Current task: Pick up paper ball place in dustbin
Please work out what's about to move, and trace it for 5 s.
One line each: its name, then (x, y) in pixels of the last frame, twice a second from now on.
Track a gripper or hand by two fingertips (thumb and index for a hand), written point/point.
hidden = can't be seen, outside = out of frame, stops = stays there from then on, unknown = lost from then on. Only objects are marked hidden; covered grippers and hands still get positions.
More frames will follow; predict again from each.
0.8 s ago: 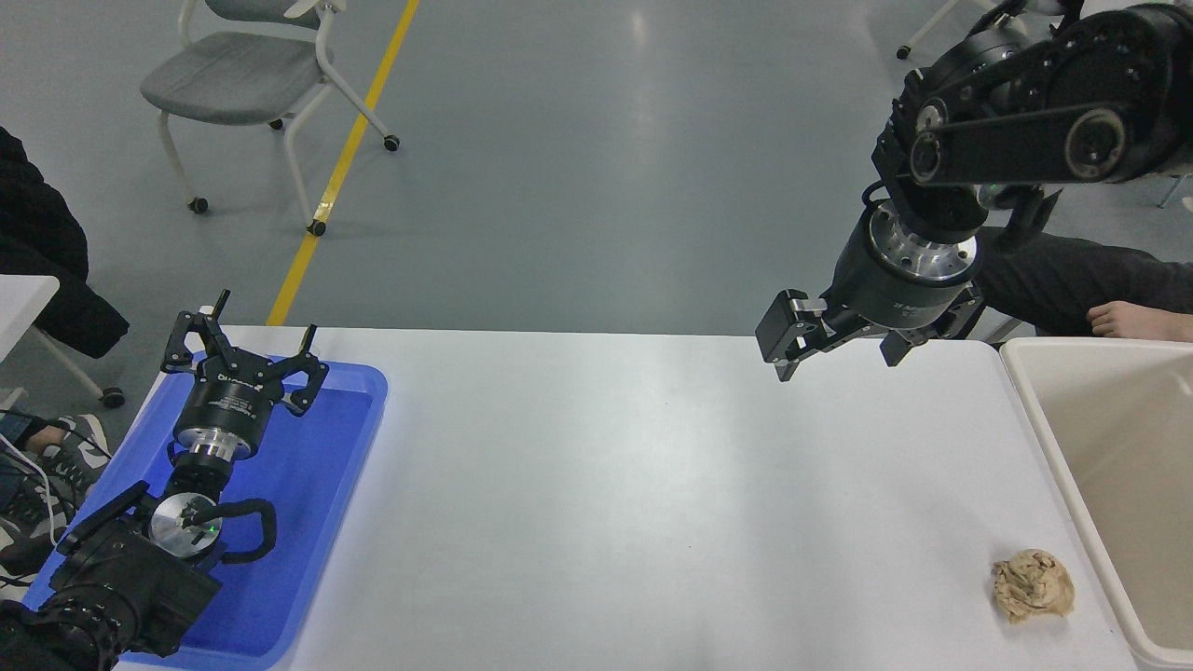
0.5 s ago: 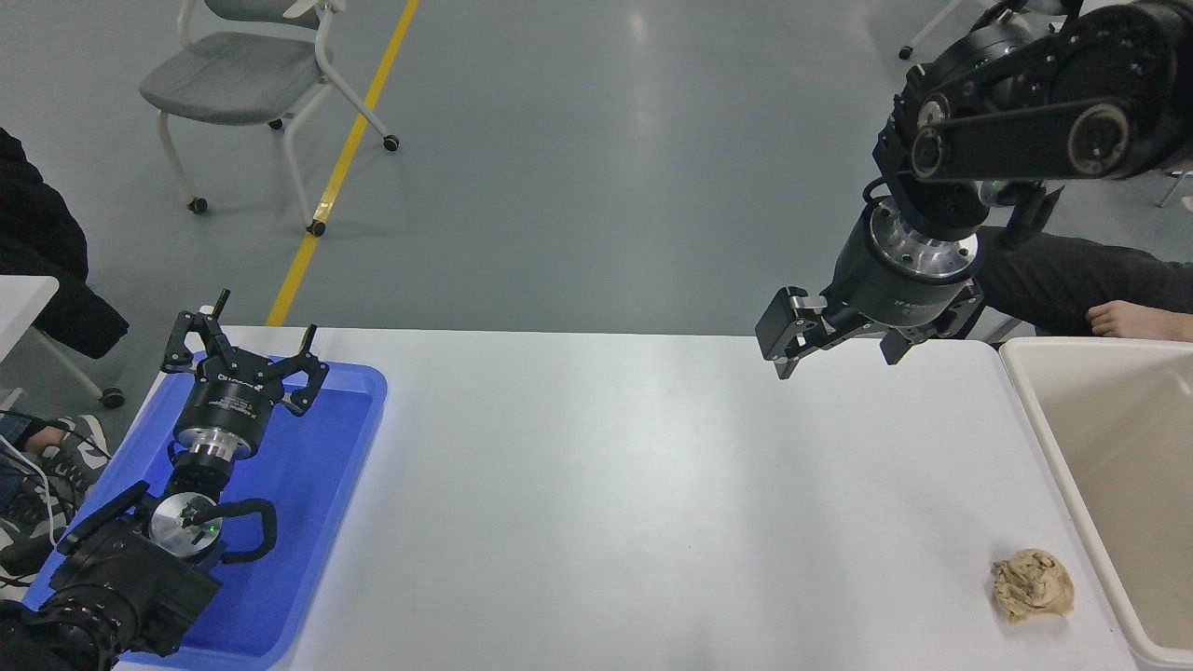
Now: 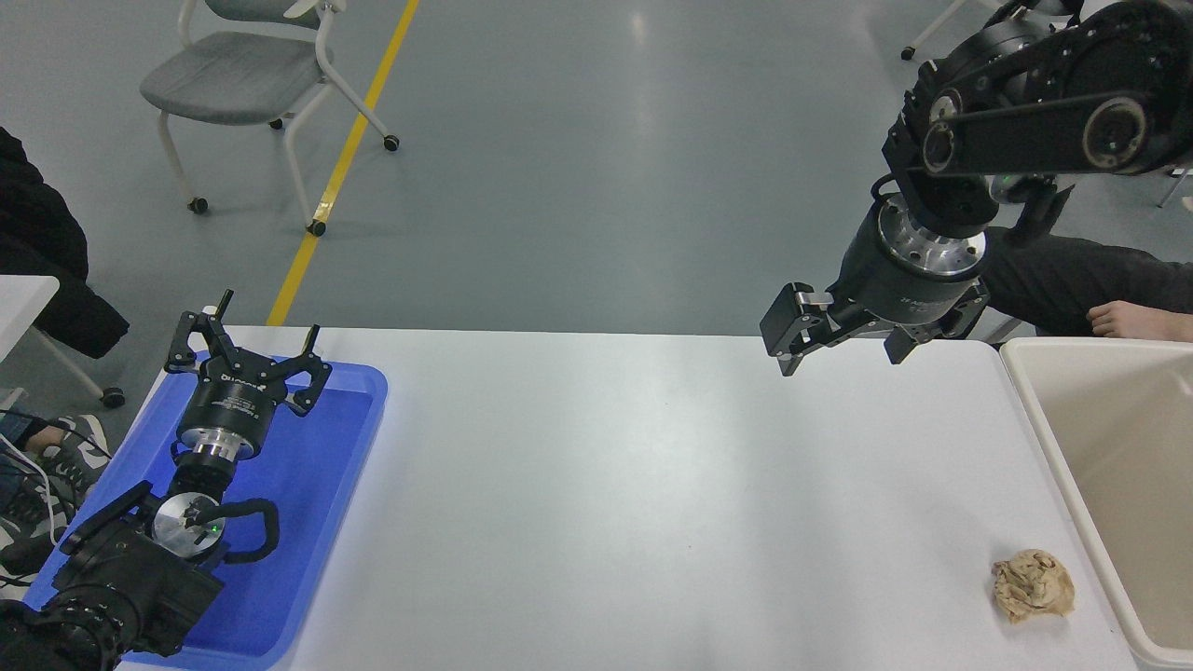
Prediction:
crumpled brown paper ball: (1033, 585) (1033, 585) (1033, 585) (1033, 585) (1035, 587) (1040, 589) (1038, 591) (1120, 507) hidden hidden hidden
robot's right gripper: (788, 360)/(886, 350) (890, 375)/(990, 373) (1036, 499)/(1136, 505) (1032, 554)/(1124, 568) (987, 558)/(1071, 570) (1004, 572)/(1043, 577) (1030, 575)/(1030, 575) (1079, 517)/(1079, 517) (1183, 402)/(1183, 402) outside outside

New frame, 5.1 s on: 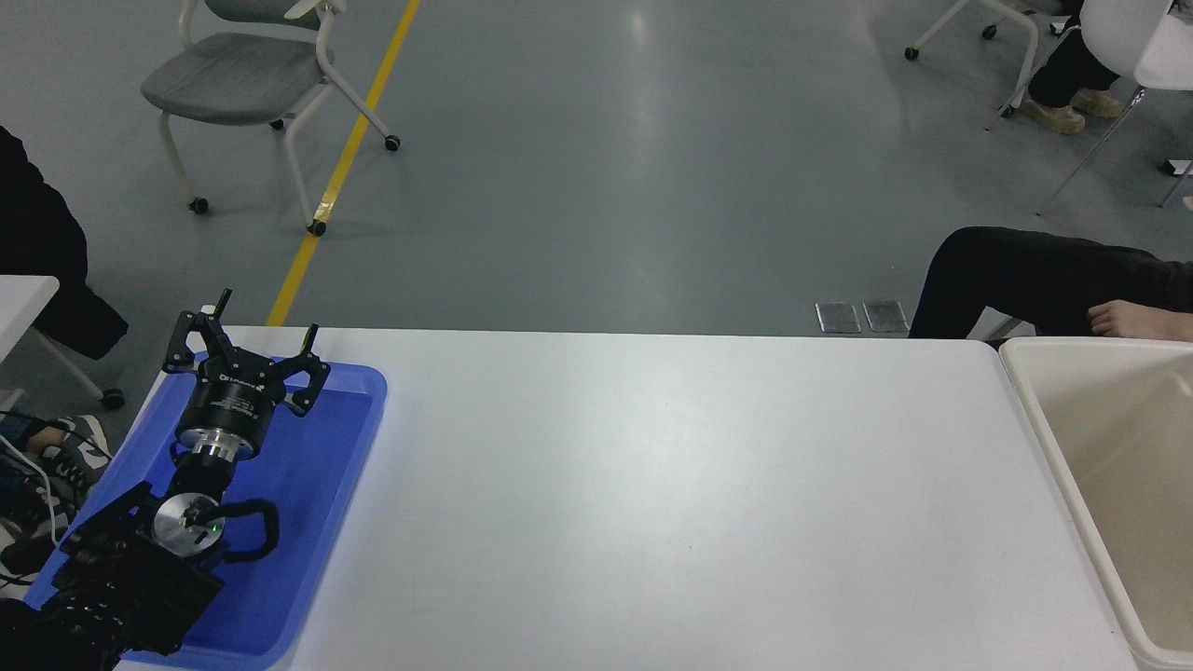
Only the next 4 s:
person's hand: (1091, 313)/(1094, 330) (1091, 311)/(1096, 328) (1089, 314)/(1095, 330) (1089, 315)/(1094, 332) (1089, 313)/(1094, 331) (1091, 310)/(1097, 328) (1104, 307)/(1112, 324) (1122, 308)/(1128, 325) (1128, 311)/(1126, 330)
robot's right gripper: outside outside (1168, 478)/(1168, 478) (1106, 470)/(1191, 512) (1092, 461)/(1171, 506) (1036, 365)/(1070, 428) (943, 271)/(921, 341) (859, 258)/(806, 316) (843, 300)/(787, 353)

